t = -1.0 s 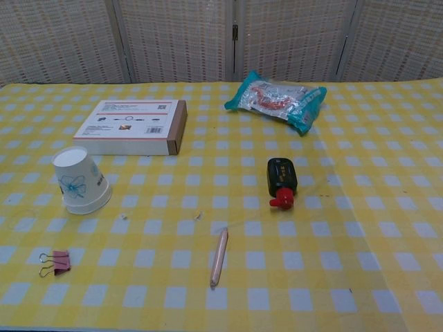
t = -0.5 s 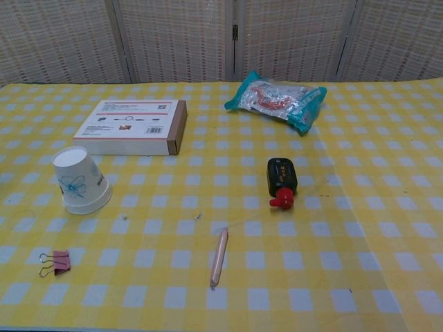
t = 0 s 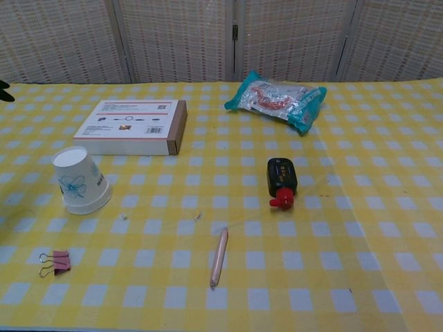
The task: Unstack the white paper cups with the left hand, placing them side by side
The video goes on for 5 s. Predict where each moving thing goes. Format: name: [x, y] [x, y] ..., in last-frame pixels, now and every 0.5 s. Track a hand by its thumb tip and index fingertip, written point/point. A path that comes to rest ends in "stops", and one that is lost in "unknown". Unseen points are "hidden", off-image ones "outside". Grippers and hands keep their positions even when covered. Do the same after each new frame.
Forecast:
white paper cup with blue flower: [79, 176] [79, 176] [79, 176] [79, 176] [80, 176] [80, 170] [66, 137] [23, 135] [27, 168] [34, 181] [36, 183]
left robot hand: [0, 152]/[15, 100] [24, 167]/[75, 117] [44, 172]/[87, 135] [57, 173]/[92, 146] [62, 171]/[91, 150] [62, 165]/[91, 145] [44, 131]/[75, 109] [7, 128]/[27, 107] [9, 163]/[35, 141] [16, 177]/[45, 154] [5, 164]/[39, 118]

